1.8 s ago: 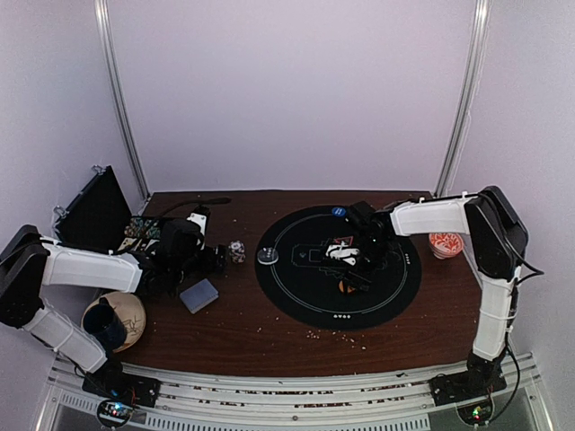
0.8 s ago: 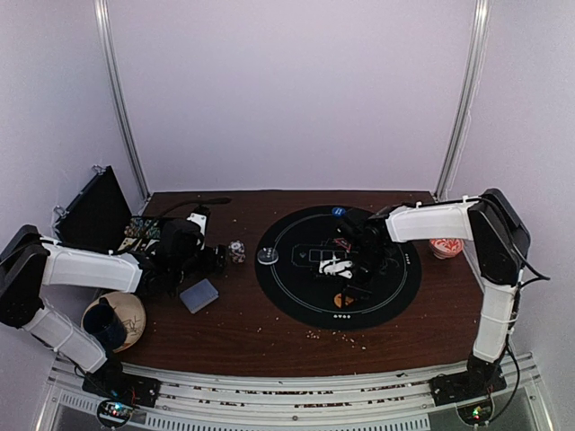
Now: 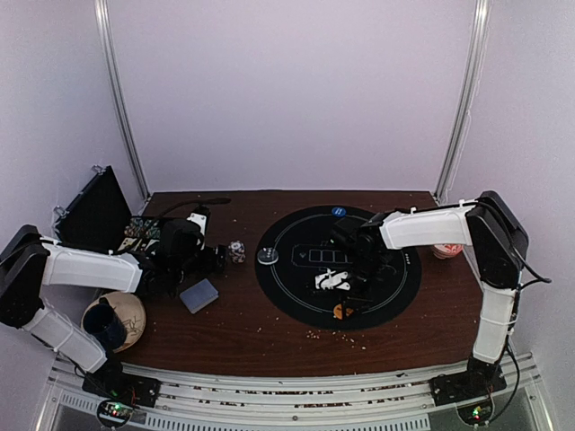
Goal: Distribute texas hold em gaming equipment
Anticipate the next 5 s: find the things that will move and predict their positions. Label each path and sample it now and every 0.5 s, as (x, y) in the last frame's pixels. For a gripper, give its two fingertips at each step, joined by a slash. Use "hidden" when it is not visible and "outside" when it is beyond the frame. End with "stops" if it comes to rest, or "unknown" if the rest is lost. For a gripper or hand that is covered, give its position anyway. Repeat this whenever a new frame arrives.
red and black triangular marker: hidden hidden (343, 242) (343, 242) (343, 242) (353, 242) (363, 242) (372, 242) (390, 243) (400, 245) (403, 247)
right gripper: (343, 318)/(345, 304) (344, 319)/(346, 302) (346, 310)/(348, 292) (345, 284)/(342, 268) (342, 254)/(332, 240) (352, 252)/(342, 239) (363, 251)/(352, 238) (373, 251)/(362, 238) (388, 252)/(378, 238) (371, 234)/(359, 218) (349, 236)/(333, 222)

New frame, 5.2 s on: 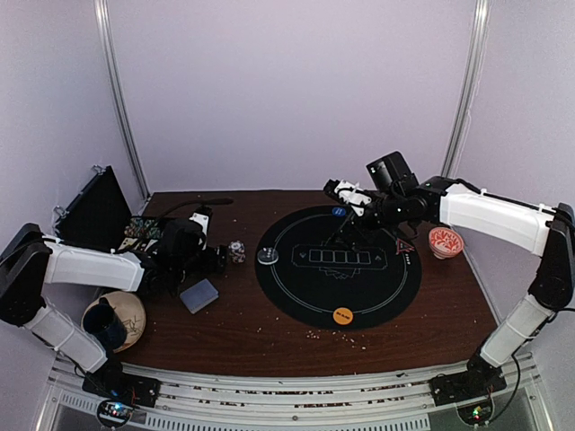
left gripper: (223, 268)/(225, 251) (235, 266)/(240, 247) (248, 256)/(255, 237) (244, 263)/(250, 244) (246, 256)/(252, 238) (243, 259)/(249, 240) (241, 262)/(247, 243) (240, 263)/(246, 244) (239, 261)/(244, 245) (238, 259)/(242, 245) (234, 256)/(238, 242)
right gripper: (346, 251)/(327, 242) (328, 252)/(311, 245) (345, 244)/(329, 233) (351, 239)/(337, 223) (345, 245)/(332, 228) (346, 245)/(332, 227) stops

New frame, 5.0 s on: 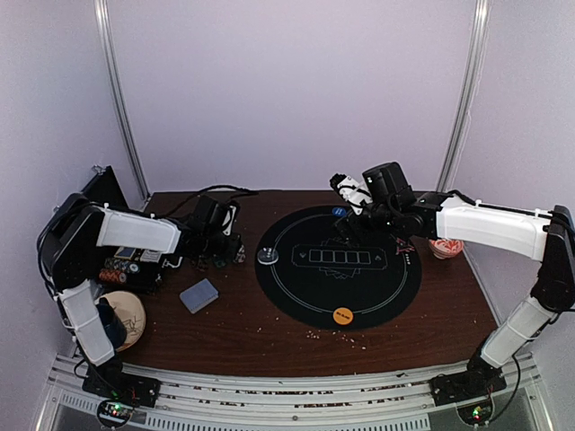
left gripper: (234, 256)/(238, 242) (283, 257)/(289, 243) (308, 261)/(316, 245) (311, 265)/(319, 248) (313, 268)/(322, 250) (262, 252)/(269, 231) (238, 265)/(242, 245) stops
right gripper: (349, 242)/(336, 224) (373, 227)/(362, 208) (381, 220)/(372, 201) (378, 221)/(368, 203) (374, 222)/(364, 205) (342, 258)/(330, 245) (325, 282)/(313, 266) (322, 282)/(309, 268) (321, 279)/(311, 266) (321, 274)/(313, 262) (324, 268)/(317, 257)

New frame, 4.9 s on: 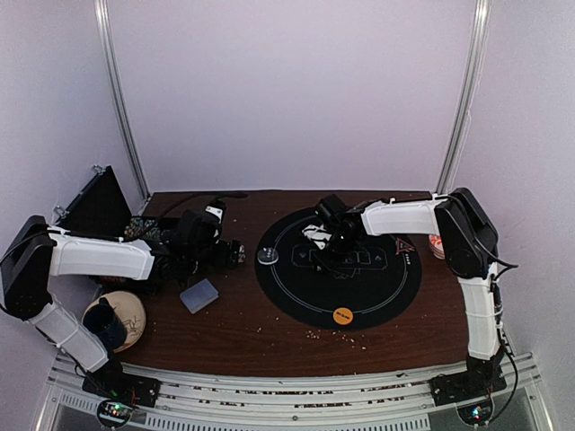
left gripper: (234, 266)/(238, 245) (234, 268)/(239, 247) (234, 269)/(239, 249) (234, 269)/(239, 249) (234, 269)/(239, 249) (233, 270)/(239, 249) (233, 270)/(239, 250) (245, 265)/(252, 246) stops
right gripper: (321, 271)/(314, 260) (345, 242)/(339, 232) (369, 213)/(363, 204) (370, 216)/(363, 207) (371, 219)/(364, 209) (371, 213)/(362, 200) (368, 196)/(360, 180) (369, 186)/(357, 171) (368, 203)/(356, 188) (368, 216)/(356, 200) (368, 218)/(356, 201)

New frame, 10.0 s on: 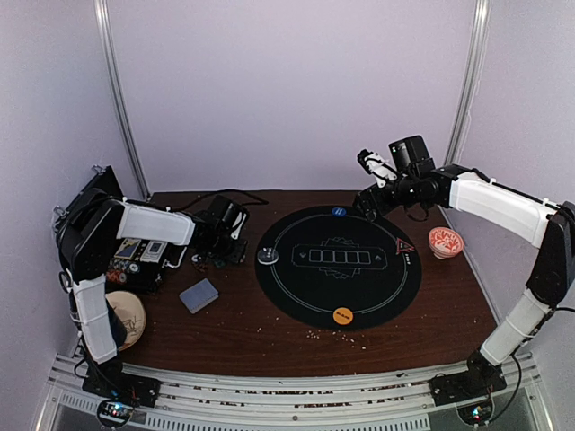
left gripper: (238, 261)/(244, 248) (253, 249)/(260, 236) (273, 232)/(279, 220) (275, 231)/(282, 219) (278, 231)/(284, 218) (279, 231)/(286, 218) (279, 232)/(289, 217) (268, 243)/(278, 227) (252, 259)/(262, 242) (246, 264)/(256, 247) (246, 264)/(255, 247)

